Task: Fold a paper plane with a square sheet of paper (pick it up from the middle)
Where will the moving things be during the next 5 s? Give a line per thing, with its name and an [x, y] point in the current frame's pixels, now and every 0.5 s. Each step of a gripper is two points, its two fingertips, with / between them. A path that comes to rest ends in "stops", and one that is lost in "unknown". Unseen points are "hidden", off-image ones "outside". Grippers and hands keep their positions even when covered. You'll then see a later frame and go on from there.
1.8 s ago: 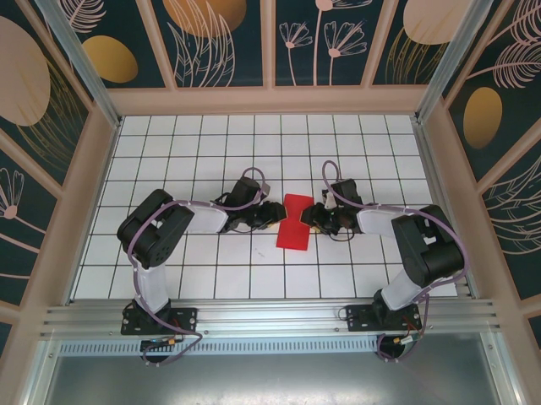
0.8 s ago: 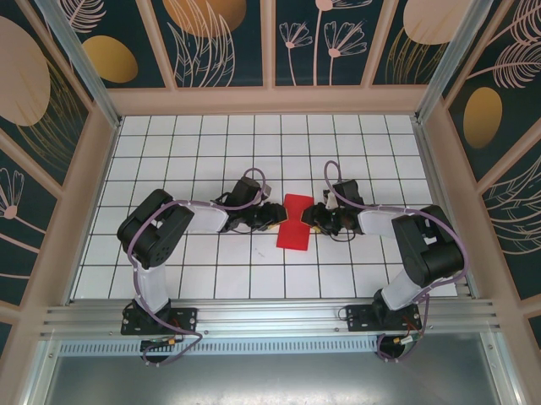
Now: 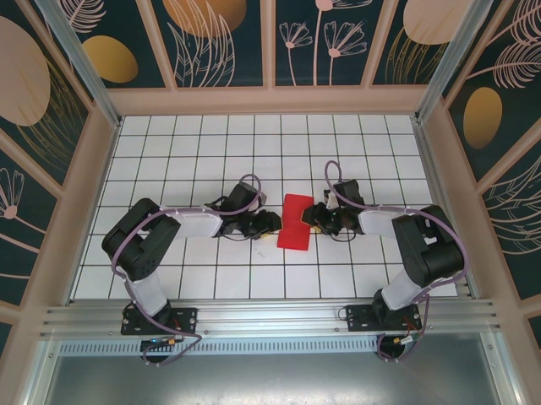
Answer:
robot's left gripper: [272, 232]/[281, 228] [276, 239]/[283, 234] [277, 238]/[285, 234] [275, 239]/[283, 236] [280, 239]/[287, 235] [285, 231]/[293, 227] [285, 220]/[291, 216] [289, 218]/[294, 214] stops

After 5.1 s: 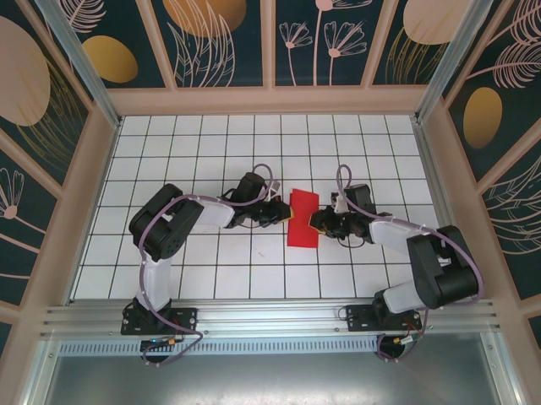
red folded paper: [303, 219] [303, 219] [303, 219] [303, 219] [303, 219] [303, 219] [301, 219] [298, 219] [295, 219] [287, 219] [284, 219]
robot's left gripper: [292, 216]/[292, 215] [291, 217]/[291, 217] [290, 217]/[291, 217] [290, 217]/[291, 217] [291, 217]/[291, 217] [291, 217]/[291, 217] [290, 218]/[291, 217] [290, 218]/[291, 218] [285, 217]/[286, 217] [276, 215]/[276, 215] [273, 216]/[274, 216]
robot's right gripper: [309, 223]/[313, 226] [311, 238]/[315, 241] [309, 239]/[313, 241] [309, 226]/[314, 228] [308, 216]/[312, 219] [309, 196]/[313, 199] [309, 197]/[314, 200] [309, 192]/[313, 195] [311, 178]/[321, 182] [276, 234]/[293, 222] [274, 243]/[289, 226]

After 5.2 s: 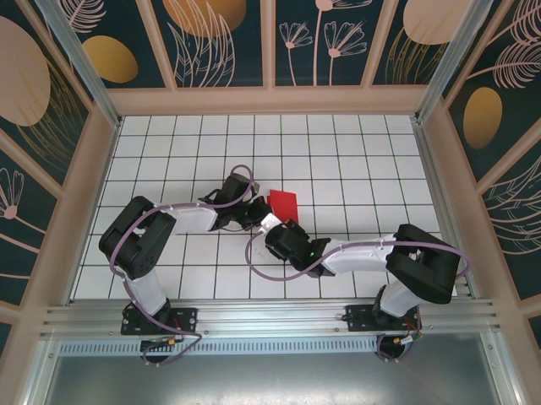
robot's left gripper: [273, 217]/[273, 216] [273, 215]/[274, 215] [249, 202]/[263, 193] [259, 205]/[267, 200] [268, 212]/[276, 208] [258, 198]/[267, 193] [254, 201]/[263, 197] [256, 211]/[265, 207] [262, 216]/[272, 211] [267, 220]/[276, 215] [270, 217]/[277, 212]
robot's right gripper: [274, 238]/[286, 225] [278, 229]/[279, 228] [270, 223]/[271, 223] [283, 227]/[283, 227] [287, 226]/[287, 226] [281, 218]/[281, 218] [281, 222]/[281, 222] [282, 223]/[282, 223] [283, 221]/[283, 222] [281, 223]/[282, 224] [282, 228]/[287, 229]

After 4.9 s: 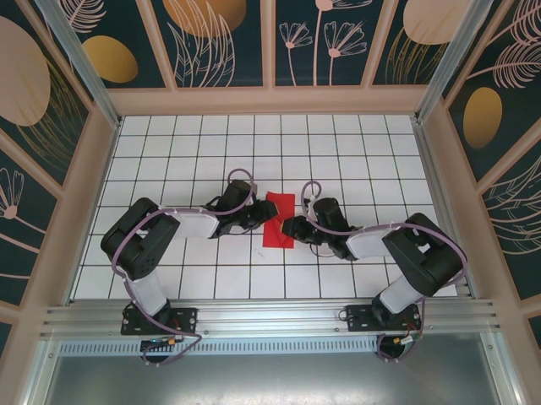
robot's left gripper: [270, 217]/[277, 212] [270, 217]/[276, 213] [270, 217]/[276, 213] [272, 217]/[277, 213] [273, 215]/[278, 211] [266, 211]/[275, 205] [250, 200]/[261, 193] [254, 203]/[261, 199] [270, 219]/[270, 219] [274, 231]/[274, 231] [275, 230]/[276, 230]
robot's right gripper: [281, 227]/[286, 229] [278, 229]/[285, 229] [264, 237]/[281, 228] [264, 246]/[280, 230] [272, 235]/[277, 230] [273, 225]/[273, 225] [271, 222]/[272, 222] [283, 227]/[283, 227] [285, 226]/[286, 226] [290, 226]/[290, 227] [296, 225]/[296, 225]

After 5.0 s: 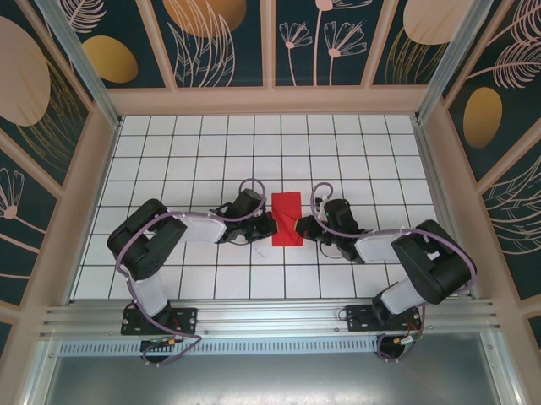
robot's left gripper: [276, 230]/[276, 230] [277, 228]/[277, 228] [277, 227]/[278, 227] [277, 226]/[277, 226] [277, 226]/[277, 226] [277, 226]/[277, 226] [277, 226]/[277, 226] [276, 224]/[277, 224] [264, 201]/[270, 200] [242, 203]/[247, 202] [258, 221]/[259, 221]
robot's right gripper: [296, 225]/[296, 225] [297, 220]/[298, 220] [294, 217]/[295, 217] [295, 215]/[296, 215] [298, 219]/[298, 219] [298, 219]/[299, 219] [298, 216]/[298, 216] [296, 217]/[296, 217] [292, 217]/[292, 218] [271, 214]/[271, 214] [275, 224]/[275, 224]

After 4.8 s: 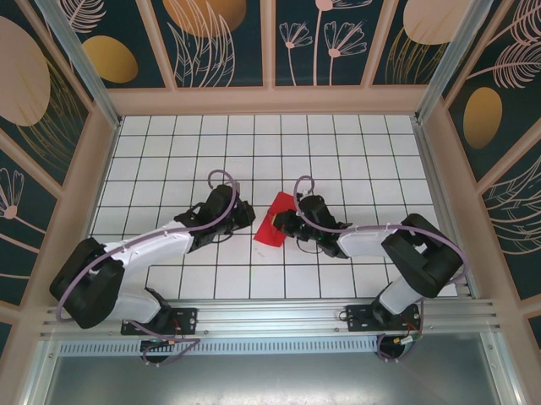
robot's left gripper: [251, 213]/[252, 212] [263, 230]/[264, 230] [264, 234]/[265, 234] [265, 232]/[266, 232] stops
robot's right gripper: [274, 220]/[274, 220] [274, 222]/[275, 223] [276, 222]/[276, 223] [284, 221]/[284, 221] [287, 222]/[287, 222] [287, 222]/[287, 222] [287, 221]/[287, 221] [290, 216]/[290, 216] [285, 213]/[285, 213] stops

